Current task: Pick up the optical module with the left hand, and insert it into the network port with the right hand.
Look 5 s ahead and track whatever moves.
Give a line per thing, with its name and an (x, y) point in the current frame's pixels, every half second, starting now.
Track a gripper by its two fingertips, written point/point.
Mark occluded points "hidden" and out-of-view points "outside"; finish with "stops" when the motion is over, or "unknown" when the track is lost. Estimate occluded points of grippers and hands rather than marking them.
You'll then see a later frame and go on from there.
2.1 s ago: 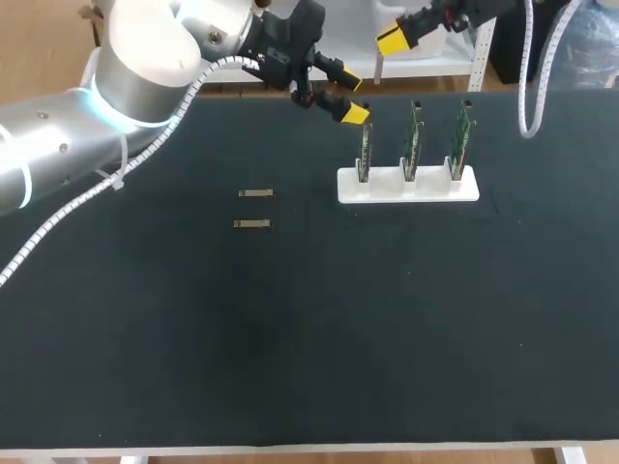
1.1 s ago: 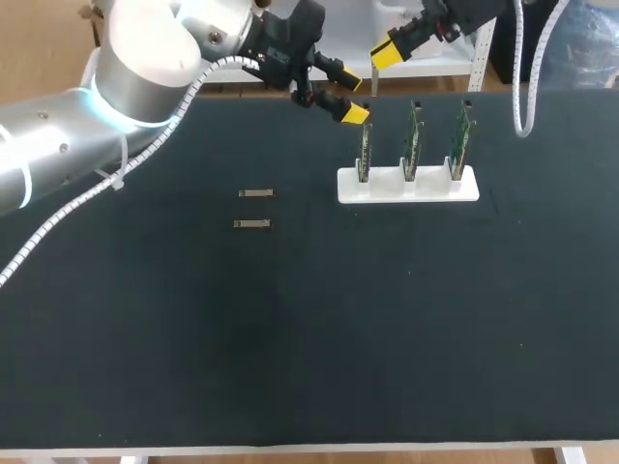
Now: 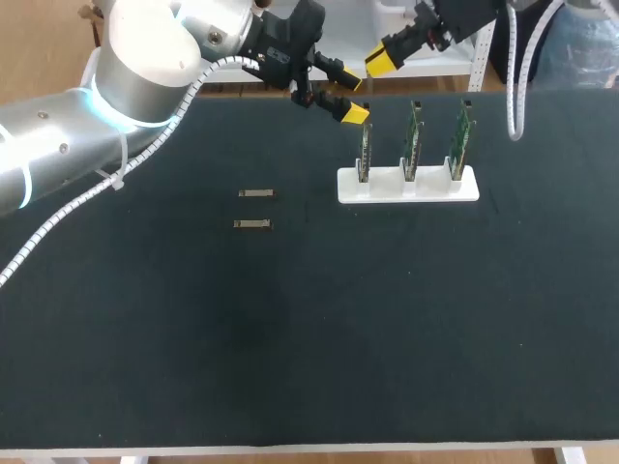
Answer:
small metal optical module: (370, 82) (369, 84) (367, 87) (367, 89) (367, 91) stops
robot's right gripper: (368, 70)/(367, 66) (366, 71)/(365, 68) (365, 75)/(364, 71) (365, 76)/(364, 72) (364, 78)/(363, 74) (364, 81)/(363, 77) (365, 84)/(364, 80) (365, 84)/(364, 81) (368, 91)/(363, 75) (371, 82)/(366, 60) (379, 76)/(371, 52)

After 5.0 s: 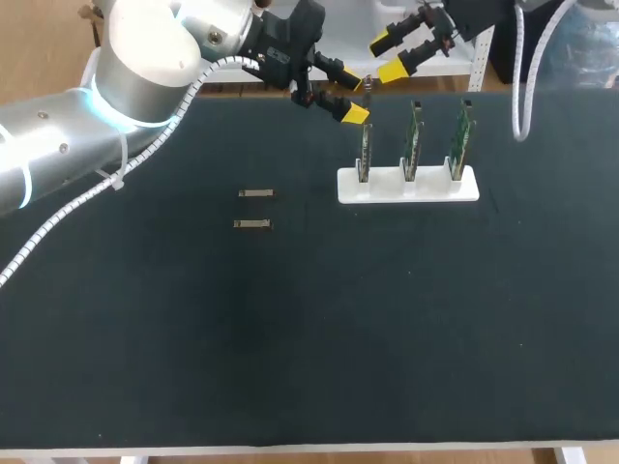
small metal optical module: (368, 95) (368, 95) (368, 95) (368, 95) (368, 95) (368, 98) (367, 104) (367, 110) (367, 114) stops
robot's right gripper: (379, 76)/(371, 52) (377, 68)/(371, 52) (370, 63)/(370, 63) (366, 67)/(366, 67) (365, 72)/(365, 72) (365, 76)/(365, 76) (364, 82)/(364, 82) (363, 85)/(363, 85) (363, 91)/(363, 91) (363, 96)/(363, 96) (365, 96)/(365, 96)

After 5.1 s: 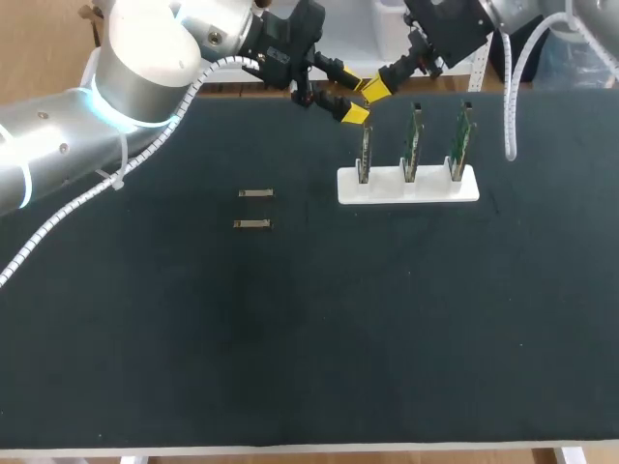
robot's right gripper: (365, 96)/(365, 96) (365, 98)/(365, 98) (364, 97)/(364, 96) (367, 84)/(367, 84) (392, 69)/(392, 69) (428, 64)/(428, 64) (446, 69)/(446, 69) (450, 72)/(450, 72) (448, 73)/(448, 73) (449, 78)/(444, 70) (454, 84)/(440, 64)

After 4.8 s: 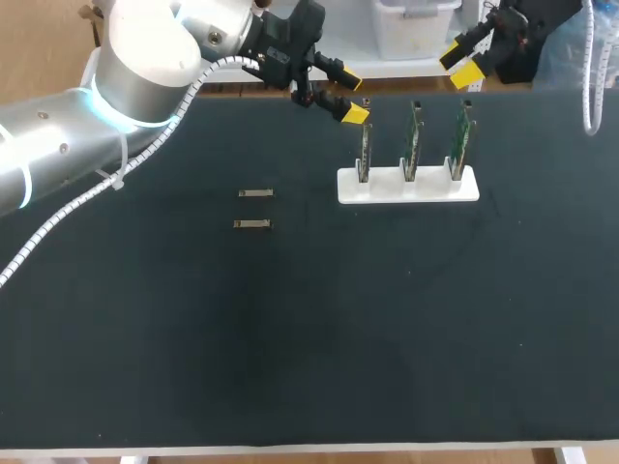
robot's left gripper: (358, 85)/(364, 116) (358, 85)/(364, 116) (356, 86)/(361, 118) (333, 88)/(335, 122) (306, 114)/(300, 149) (288, 131)/(282, 165) (273, 149)/(267, 185) (281, 144)/(278, 179) (293, 155)/(285, 192) (282, 155)/(274, 192) (260, 162)/(255, 198)

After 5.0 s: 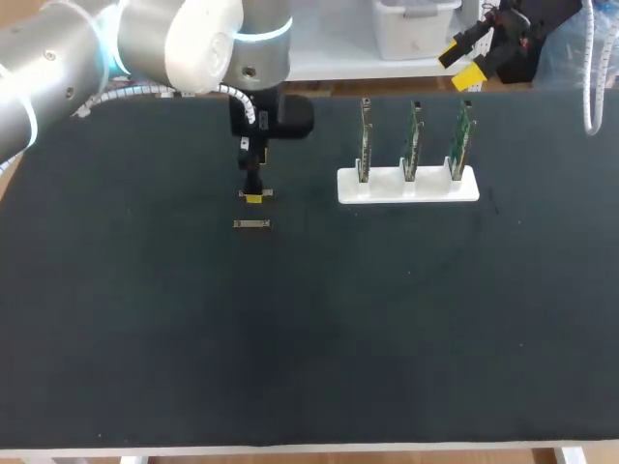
small metal optical module: (256, 193) (256, 193) (256, 193) (256, 193) (256, 193) (256, 193) (256, 193) (256, 193) (257, 193) (256, 184) (255, 165)
robot's left gripper: (260, 162)/(255, 198) (261, 165)/(253, 201) (258, 165)/(252, 202) (257, 167)/(251, 203) (253, 171)/(248, 207) (255, 173)/(251, 209) (254, 175)/(249, 211) (253, 182)/(250, 204) (252, 190)/(251, 195) (254, 184)/(254, 189) (250, 167)/(250, 172)

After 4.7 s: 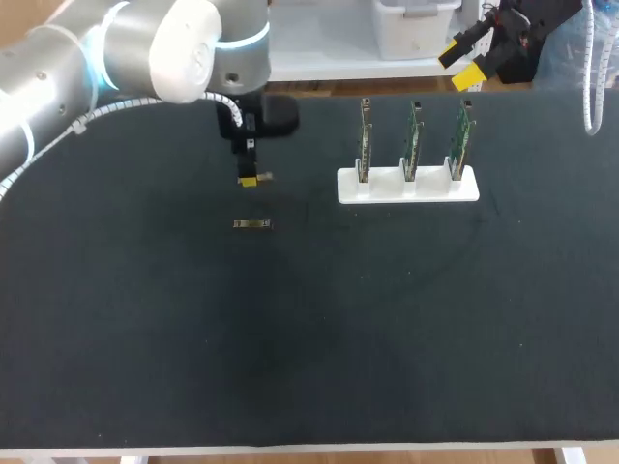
small metal optical module: (255, 178) (254, 157) (253, 136) (252, 115) (257, 109) (261, 102) (275, 83) (296, 59) (314, 45) (331, 44) (341, 46)
robot's left gripper: (250, 177)/(250, 182) (244, 156)/(244, 161) (247, 133)/(247, 137) (249, 118)/(249, 122) (251, 114)/(250, 119) (251, 114)/(250, 119) (273, 81)/(272, 86) (298, 64)/(298, 70) (316, 43)/(315, 49) (332, 48)/(331, 53) (342, 49)/(341, 54)

